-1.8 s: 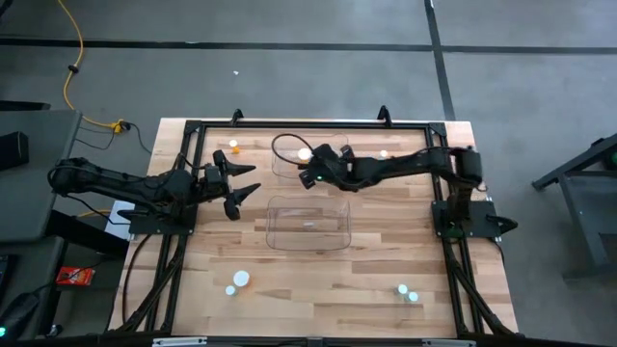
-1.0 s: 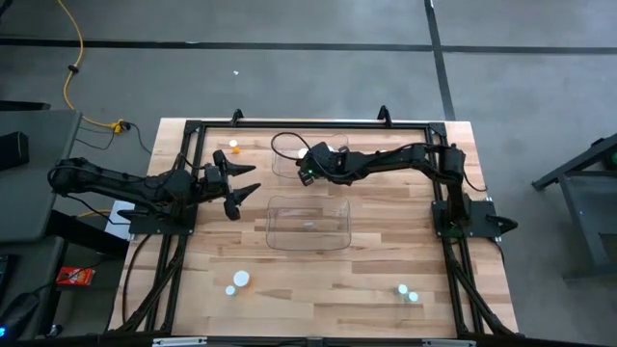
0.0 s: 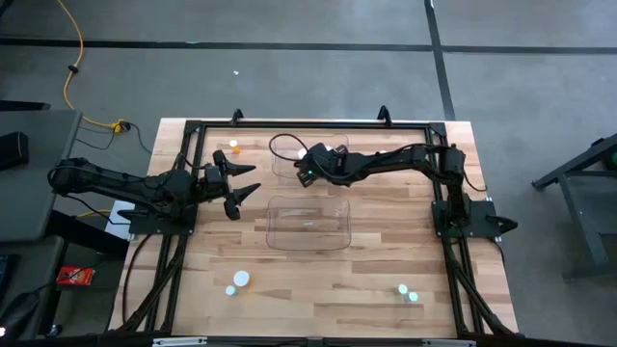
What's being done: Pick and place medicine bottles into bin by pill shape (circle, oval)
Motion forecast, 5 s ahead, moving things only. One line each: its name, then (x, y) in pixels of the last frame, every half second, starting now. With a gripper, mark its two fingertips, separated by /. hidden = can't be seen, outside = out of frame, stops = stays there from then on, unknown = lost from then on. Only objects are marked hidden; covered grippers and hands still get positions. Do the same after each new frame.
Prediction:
clear white-capped medicine bottle: (383, 157) (383, 157) (383, 157) (383, 157) (383, 157) (383, 157) (383, 157) hidden hidden hidden (344, 183)
robot's right gripper: (311, 165)/(321, 158) (326, 167)/(335, 156) (367, 176)/(378, 167) (362, 176)/(368, 165) (363, 169)/(369, 158) (376, 155)/(386, 149) (380, 150)/(391, 148) (377, 152)/(389, 150) (376, 154)/(388, 153) (379, 154)/(385, 153) (353, 164)/(357, 160)

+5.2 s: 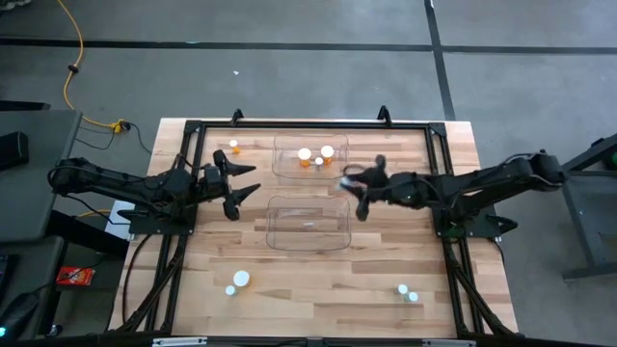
clear white-capped medicine bottle: (344, 183) (329, 198) (323, 211) (312, 223) (300, 232) stops
robot's right gripper: (341, 183)/(343, 178) (327, 200)/(328, 193) (325, 206)/(326, 200) (301, 228)/(300, 222) (300, 232)/(296, 226) (300, 232)/(297, 227) (301, 236)/(297, 230) (303, 235)/(297, 225) (317, 221)/(312, 210) (335, 194)/(335, 184) (340, 184)/(341, 174)

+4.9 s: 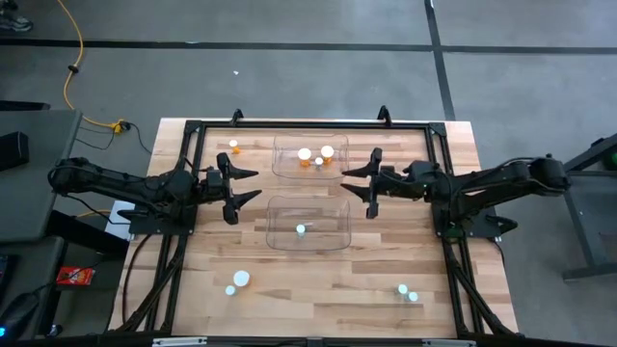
small orange medicine bottle: (234, 147) (234, 147) (234, 147) hidden hidden hidden hidden hidden hidden (256, 158) (259, 173)
robot's left gripper: (259, 174)/(261, 190) (258, 173)/(261, 189) (237, 145)/(249, 153) (227, 139)/(240, 142) (226, 140)/(239, 142) (228, 140)/(241, 142) (228, 141)/(241, 143) (231, 142)/(238, 143) (232, 141)/(238, 143) (245, 137)/(250, 140) (254, 179)/(254, 186)

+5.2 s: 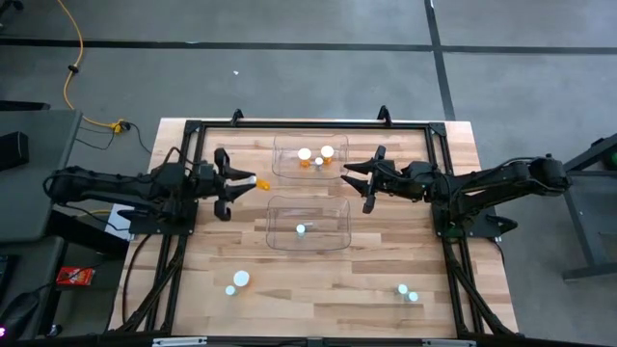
small orange medicine bottle: (260, 183) (280, 195) (299, 208) (316, 222) (324, 229) (326, 227) (329, 221) (333, 215) stops
robot's left gripper: (255, 175)/(255, 182) (265, 180)/(266, 187) (303, 200)/(303, 208) (321, 218)/(319, 225) (329, 226)/(327, 232) (328, 226)/(326, 233) (329, 221)/(325, 235) (305, 197)/(303, 213) (258, 170)/(259, 185) stops
robot's right gripper: (341, 175)/(343, 167) (341, 175)/(343, 167) (341, 175)/(343, 167) (341, 175)/(343, 166) (341, 175)/(343, 166) (341, 175)/(343, 167) (341, 175)/(343, 166) (341, 176)/(343, 167) (341, 176)/(343, 167) (341, 176)/(343, 167) (340, 208)/(341, 195)

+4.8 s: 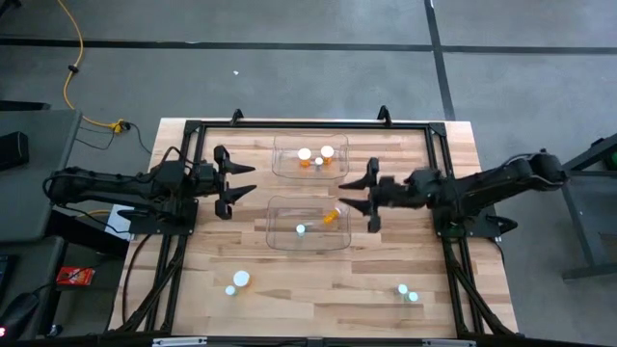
clear white-capped medicine bottle: (401, 289) hidden hidden hidden hidden hidden hidden (343, 209) (336, 198) (327, 183) (318, 169)
robot's left gripper: (255, 169)/(256, 185) (255, 170)/(256, 185) (256, 171)/(257, 186) (256, 170)/(257, 186) (256, 170)/(257, 186) (256, 170)/(257, 186) (256, 170)/(257, 186) (256, 171)/(257, 186) (256, 170)/(257, 186) (265, 172)/(266, 188) (268, 173)/(269, 189)
robot's right gripper: (339, 197)/(339, 187) (368, 234)/(373, 217) (403, 273)/(416, 261) (395, 291)/(407, 278) (398, 295)/(410, 282) (403, 292)/(408, 286) (393, 277)/(395, 270) (356, 219)/(357, 211) (320, 188)/(320, 181) (319, 189)/(319, 182) (322, 174)/(323, 167)

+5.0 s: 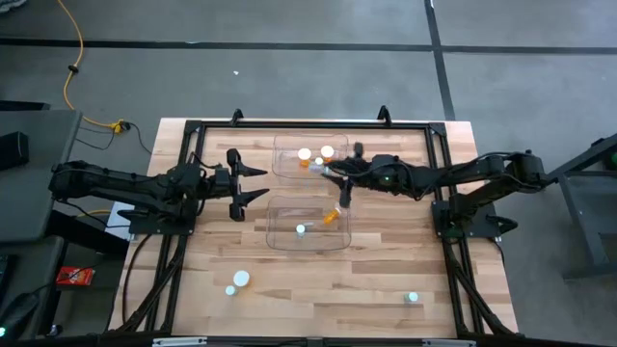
robot's left gripper: (268, 173)/(269, 189) (267, 170)/(269, 185) (267, 170)/(269, 185) (267, 170)/(269, 185) (267, 170)/(269, 186) (267, 171)/(269, 186) (267, 170)/(269, 186) (267, 170)/(269, 185) (269, 184)/(267, 201) (274, 202)/(272, 226) (262, 247)/(256, 270)
robot's right gripper: (322, 174)/(323, 167) (324, 169)/(327, 164) (317, 174)/(320, 169) (314, 177)/(318, 170) (314, 170)/(320, 160) (336, 169)/(339, 159) (342, 170)/(345, 159) stops

